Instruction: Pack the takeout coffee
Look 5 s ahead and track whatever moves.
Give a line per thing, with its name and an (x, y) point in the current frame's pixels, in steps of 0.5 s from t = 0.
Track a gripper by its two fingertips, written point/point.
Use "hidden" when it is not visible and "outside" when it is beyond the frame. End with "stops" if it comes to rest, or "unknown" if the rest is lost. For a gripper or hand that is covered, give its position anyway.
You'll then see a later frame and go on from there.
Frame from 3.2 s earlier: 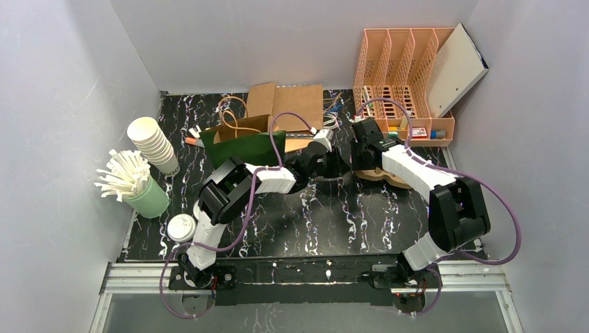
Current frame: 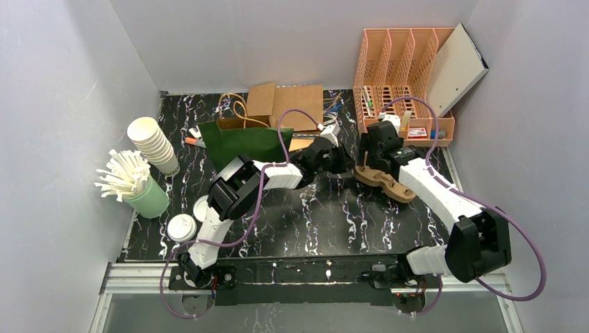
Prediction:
green paper bag: (246, 144) (246, 144) (248, 142) (247, 143) (245, 143) (245, 147) (250, 160) stops
brown pulp cup carrier: (385, 180) (386, 177) (388, 177) (389, 169) (387, 152) (381, 143) (356, 151) (335, 130) (318, 113) (302, 103) (296, 101)
left gripper: (354, 168)/(352, 161) (355, 169)/(353, 161) (356, 170)/(354, 162) (357, 171)/(355, 163) (358, 168)/(357, 160) (347, 153)/(347, 141) (293, 130)/(295, 109) (248, 138)/(248, 123) (232, 144)/(230, 133) (230, 145)/(227, 137) (231, 146)/(228, 138)
right gripper: (362, 164)/(376, 168) (376, 167)/(388, 175) (378, 170)/(390, 179) (382, 165)/(393, 173) (383, 153)/(393, 162) (375, 148)/(385, 157) (351, 156)/(360, 162) (331, 136)/(339, 141) (316, 118)/(323, 124) (302, 108)/(309, 114) (297, 106)/(303, 112)

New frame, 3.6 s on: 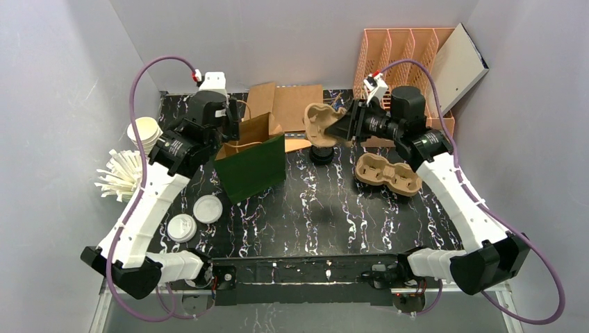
green paper bag: (250, 160) (250, 160) (250, 160) (250, 160) (250, 160) (250, 160) (251, 162) (257, 165) (271, 169) (281, 174) (281, 175)
brown pulp cup carrier: (329, 125) (314, 109) (298, 101) (296, 102) (294, 102) (288, 104) (262, 112) (250, 121) (262, 131) (281, 135) (278, 142)
left gripper: (237, 140)/(237, 127) (230, 145)/(227, 135) (230, 145)/(227, 137) (231, 147)/(228, 138) (231, 148)/(229, 140) (231, 150)/(228, 142) (225, 158)/(223, 151) (227, 163)/(225, 157) (242, 163)/(240, 157) (249, 169)/(249, 164) (250, 170)/(250, 165)
right gripper: (326, 131)/(333, 136) (313, 113)/(319, 120) (298, 106)/(305, 112) (296, 106)/(303, 113) (294, 106)/(301, 113) (289, 108)/(295, 114) (264, 118)/(271, 123) (252, 127)/(259, 131) (264, 136)/(271, 139) (280, 141)/(287, 145) (280, 147)/(287, 151)

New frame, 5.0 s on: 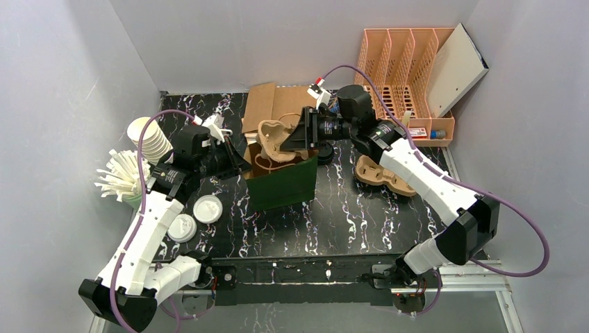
green paper bag: (281, 175) (281, 172) (283, 173) (286, 172) (288, 173) (288, 173) (292, 170) stops
brown pulp cup carrier: (279, 141) (272, 154) (276, 148) (273, 150) (275, 151) (274, 154) (276, 159) (276, 160) (276, 161) (277, 161) (280, 159)
right gripper: (280, 146)/(287, 150) (276, 159)/(284, 162) (282, 152)/(290, 156) (281, 153)/(289, 157) (282, 154)/(291, 159) (282, 160)/(290, 164) (283, 163)/(292, 166) (283, 163)/(292, 166) (284, 163)/(292, 167) (284, 163)/(293, 168) (280, 161)/(292, 168)

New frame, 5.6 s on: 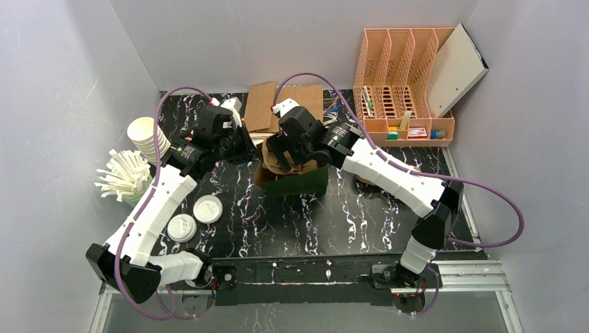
green paper bag: (293, 168) (294, 170) (296, 171) (299, 173) (301, 172) (301, 168) (300, 164) (302, 167) (315, 183) stops
brown pulp cup carrier: (283, 156) (285, 161) (287, 165) (290, 168) (294, 170) (296, 169) (299, 169) (303, 172) (313, 187) stops
left gripper: (257, 158)/(256, 152) (257, 157)/(256, 150) (258, 155)/(257, 148) (260, 159)/(259, 153) (264, 161)/(264, 154) (271, 155)/(273, 149) (277, 150)/(282, 143) (281, 155)/(283, 142) (288, 171)/(277, 143) (287, 154)/(284, 123) (298, 139)/(297, 105)
right gripper: (274, 157)/(291, 168) (277, 160)/(293, 170) (280, 163)/(295, 171) (283, 159)/(297, 172) (291, 155)/(303, 171) (308, 154)/(317, 167) (324, 153)/(330, 164) (327, 148)/(332, 157) (321, 136)/(330, 142) (325, 139)/(333, 144) (324, 147)/(331, 151)

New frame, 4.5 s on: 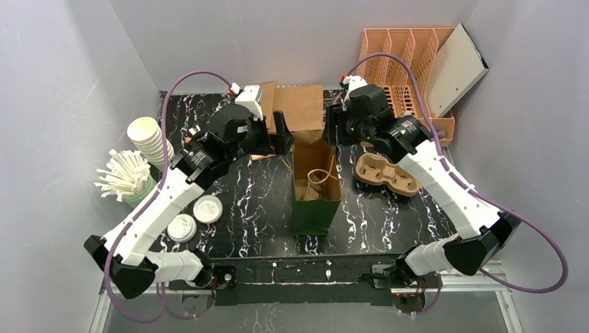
green paper bag: (316, 184) (316, 184) (317, 171) (323, 169) (318, 174) (320, 176) (321, 174) stops
brown pulp cup carrier: (314, 188) (314, 188) (314, 181) (319, 174) (316, 180) (318, 183) hidden hidden hidden hidden hidden
left gripper: (287, 153)/(284, 121) (299, 138)/(298, 104) (288, 122)/(284, 89) (299, 131)/(295, 98) (301, 144)/(308, 121) (291, 148)/(297, 141) (290, 151)/(296, 144) (289, 154)/(294, 146) (288, 158)/(294, 151) stops
right gripper: (326, 139)/(333, 144) (324, 147)/(331, 152) (328, 135)/(334, 142) (327, 132)/(333, 139) (323, 136)/(330, 142) (319, 138)/(326, 143) (314, 158)/(322, 165) (310, 178)/(319, 186) (307, 183)/(316, 192) (309, 175)/(318, 184) (311, 171)/(320, 179)

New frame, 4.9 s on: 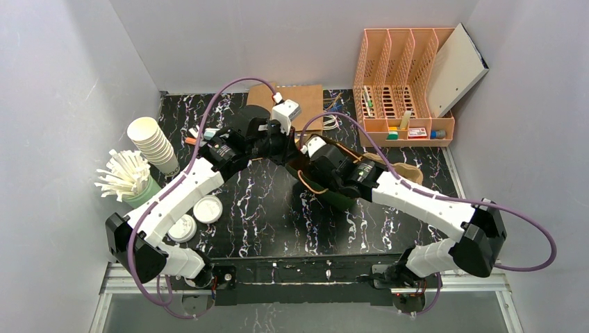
green paper bag: (325, 171) (322, 171) (321, 168) (323, 167) (327, 170) (326, 175) (321, 176) (318, 174) (316, 173) stops
left gripper: (294, 161)/(299, 153) (290, 156)/(295, 148) (290, 155)/(295, 146) (290, 155)/(296, 146) (293, 160)/(299, 152) (288, 170)/(293, 163) (285, 168)/(290, 161) (287, 159)/(292, 153) (284, 157)/(290, 152) (283, 154)/(289, 148) (289, 153)/(294, 146)
right gripper: (311, 172)/(320, 180) (310, 168)/(319, 177) (313, 171)/(322, 180) (315, 176)/(324, 184) (318, 173)/(327, 181) (318, 172)/(327, 180) (310, 175)/(319, 183) (302, 173)/(311, 181) (298, 166)/(307, 176) (297, 158)/(306, 168) (311, 165)/(320, 174)

